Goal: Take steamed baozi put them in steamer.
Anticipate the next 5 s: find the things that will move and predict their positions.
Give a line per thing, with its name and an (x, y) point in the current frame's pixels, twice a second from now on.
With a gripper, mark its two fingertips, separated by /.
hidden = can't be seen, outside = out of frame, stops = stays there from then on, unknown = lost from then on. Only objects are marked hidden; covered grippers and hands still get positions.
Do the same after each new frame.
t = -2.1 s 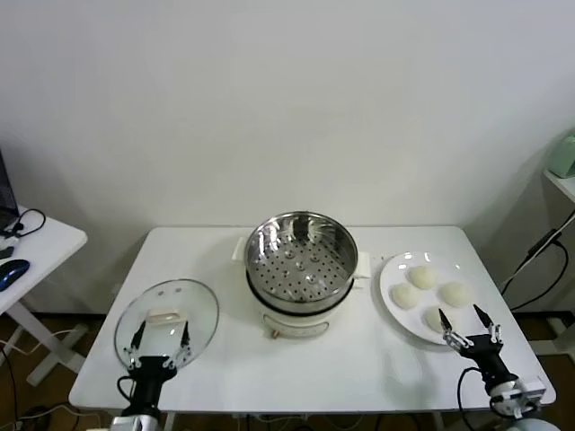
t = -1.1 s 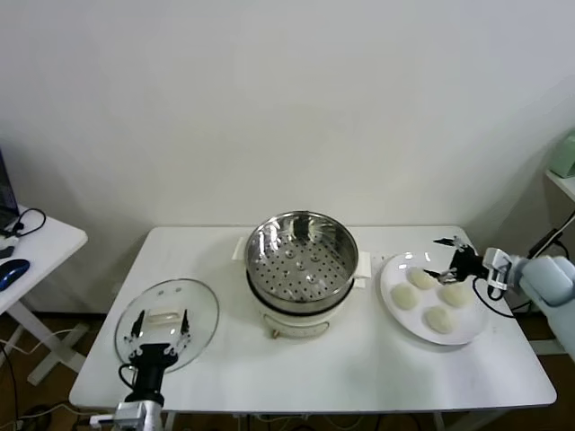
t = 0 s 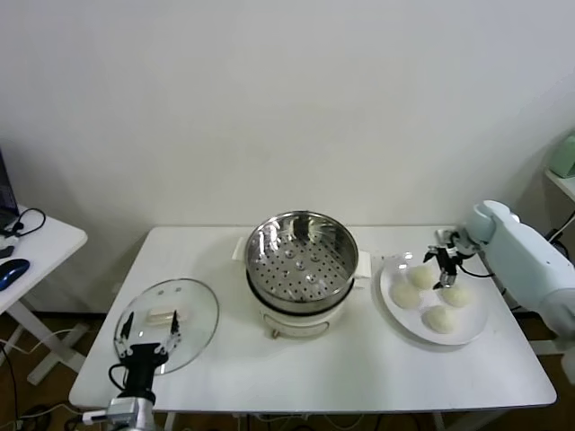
white baozi: (422, 277) (422, 277) (422, 277) (422, 274) (418, 262) (394, 225) (351, 215) (318, 227) (300, 242) stops
robot's right gripper: (422, 264)/(430, 291) (420, 265)/(429, 291) (420, 266)/(428, 290) (420, 266)/(427, 290) (411, 245)/(420, 269) (380, 205)/(397, 229) (331, 206)/(355, 223) (288, 229)/(314, 239) (289, 240)/(315, 247) (291, 245)/(317, 251) (292, 242)/(323, 248)

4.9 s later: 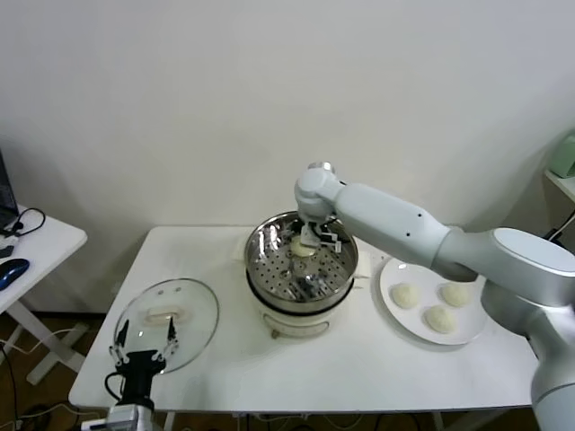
white baozi: (404, 295) (404, 295) (404, 295) (404, 295) (404, 295) (405, 295) (406, 294) (400, 276) (378, 222) (313, 211) (283, 242)
robot's left gripper: (126, 323)/(168, 319) (127, 321)/(169, 317) (131, 317)/(173, 313) (130, 320)/(172, 317) (125, 327)/(168, 323) (125, 327)/(168, 323) (127, 327)/(169, 323) (127, 326)/(169, 322) (132, 321)/(174, 317) (135, 314)/(177, 311) (133, 316)/(175, 312)
robot's right gripper: (291, 243)/(321, 249) (313, 229)/(344, 240) (378, 220)/(395, 249) (409, 258)/(419, 288) (404, 281)/(412, 310) (400, 283)/(407, 311) (400, 285)/(406, 310) (400, 264)/(403, 288) (369, 208)/(369, 232) (304, 206)/(304, 230) (281, 238)/(282, 262)

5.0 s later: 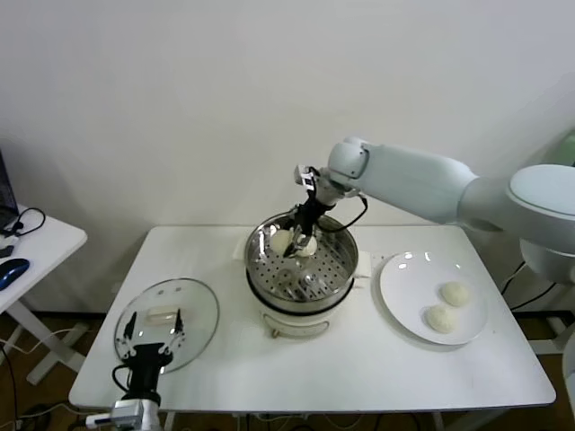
white baozi: (283, 242) (282, 253) (281, 264) (280, 269) stops
robot's left gripper: (133, 316)/(175, 312) (134, 317)/(176, 313) (134, 317)/(176, 313) (135, 318)/(177, 314) (136, 318)/(178, 314) (144, 314)/(185, 311) (141, 316)/(183, 312) (139, 320)/(180, 317) (138, 326)/(179, 322) stops
robot's right gripper: (281, 238)/(282, 262) (276, 255)/(278, 279) (278, 259)/(280, 283) (277, 254)/(280, 282) (305, 238)/(312, 266) (383, 242)/(398, 272) (434, 277)/(451, 308) (440, 297)/(455, 327) (435, 306)/(451, 336) (433, 307)/(449, 336) (431, 307)/(445, 333)

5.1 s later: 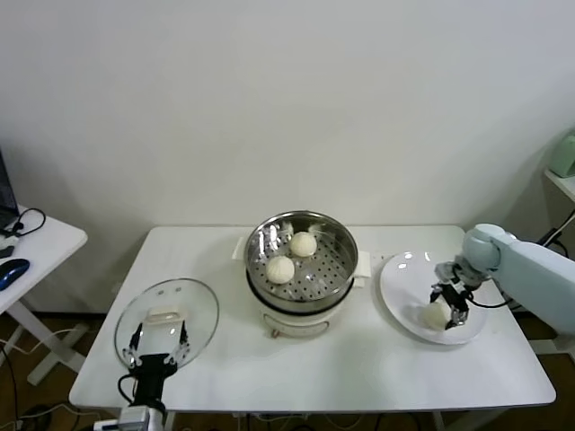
white baozi: (438, 315) (417, 272) (376, 235) (336, 245) (317, 270) (306, 286) stops
robot's left gripper: (139, 327)/(180, 323) (140, 327)/(181, 324) (143, 328)/(184, 326) (141, 330)/(182, 328) (144, 330)/(185, 328) (146, 330)/(186, 329) (146, 331)/(187, 329) (146, 330)/(187, 329) (148, 328)/(188, 327) (150, 323)/(190, 323) (151, 325)/(192, 325)
robot's right gripper: (429, 305)/(444, 331) (406, 259)/(426, 283) (359, 224)/(390, 238) (305, 251)/(337, 256) (293, 282)/(324, 282) (290, 290)/(321, 289) (293, 292)/(326, 291) (293, 283)/(328, 282) (330, 238)/(364, 252) (407, 238)/(428, 268) (453, 260)/(469, 291)

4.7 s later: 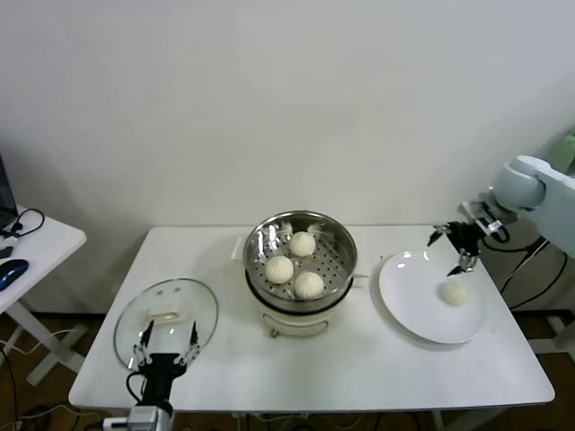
white baozi: (456, 294) (456, 294) (456, 294) (456, 294) (455, 293) (453, 286) (420, 243) (376, 225) (341, 237) (334, 248) (332, 256)
robot's left gripper: (151, 324)/(191, 324) (150, 325)/(191, 325) (148, 326)/(189, 325) (149, 324)/(190, 324) (150, 326)/(190, 325) (149, 327)/(190, 326) (155, 323)/(196, 322) (168, 315)/(208, 315) (173, 312)/(213, 313) stops
robot's right gripper: (429, 248)/(447, 279) (460, 266)/(474, 296) (456, 276)/(469, 305) (449, 282)/(460, 310) (449, 282)/(459, 309) (450, 280)/(458, 304) (424, 239)/(428, 262) (366, 201)/(367, 224) (335, 225)/(336, 247) (331, 245)/(332, 268) (332, 248)/(334, 270)

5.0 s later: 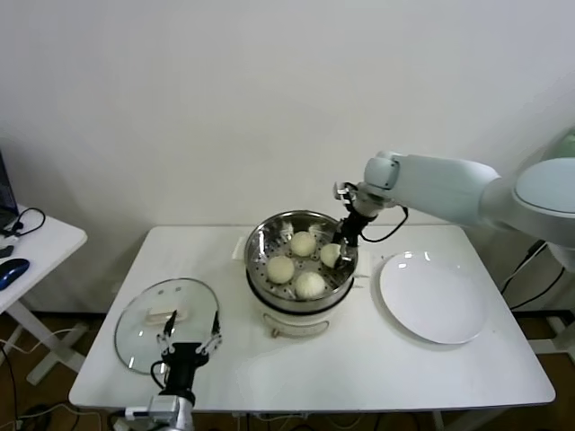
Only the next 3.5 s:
robot's left gripper: (174, 314)/(213, 314) (173, 314)/(212, 314) (173, 312)/(213, 312) (165, 314)/(206, 314) (158, 306)/(200, 307) (163, 298)/(204, 301) (160, 295)/(201, 297) (160, 294)/(201, 296)
robot's right gripper: (332, 248)/(334, 270) (329, 247)/(331, 273) (334, 241)/(336, 267) (342, 208)/(344, 237) (361, 198)/(355, 229) (378, 206)/(360, 233) (424, 233)/(393, 246) (429, 288)/(395, 293)

